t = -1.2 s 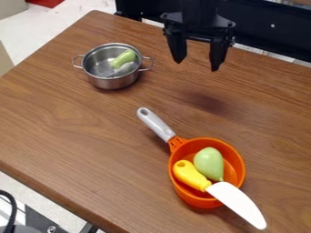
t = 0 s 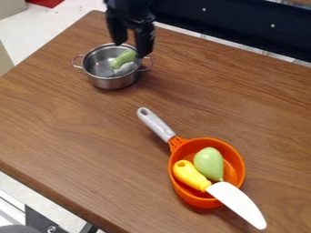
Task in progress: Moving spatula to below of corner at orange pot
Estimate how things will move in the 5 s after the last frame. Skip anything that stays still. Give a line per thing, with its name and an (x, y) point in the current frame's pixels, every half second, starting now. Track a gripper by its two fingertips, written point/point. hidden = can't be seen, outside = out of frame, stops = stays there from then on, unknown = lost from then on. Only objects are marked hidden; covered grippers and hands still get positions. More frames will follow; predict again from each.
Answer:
green-handled grey spatula: (117, 64) (117, 64) (117, 64) (118, 65) (118, 66) (116, 58) (115, 43) (126, 34) (181, 53) (177, 81) (180, 98)
black robot gripper: (119, 45)/(141, 57) (112, 47)/(135, 58) (106, 50)/(128, 58) (105, 62)/(126, 70) (107, 70)/(124, 75) (109, 62)/(121, 65) (109, 46)/(122, 49) (122, 37)/(136, 39) (176, 57)/(191, 61) (171, 84)/(185, 90) (174, 100)/(189, 107)

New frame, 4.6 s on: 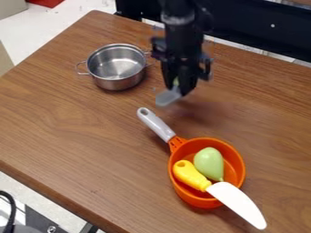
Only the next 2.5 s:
green-handled grey spatula: (176, 87) (180, 98) (180, 102) (179, 106) stops
black robot gripper: (170, 89)/(184, 95) (174, 99)/(189, 107) (170, 97)/(192, 107) (166, 94)/(196, 108) (161, 77)/(192, 89) (150, 49)/(181, 56)

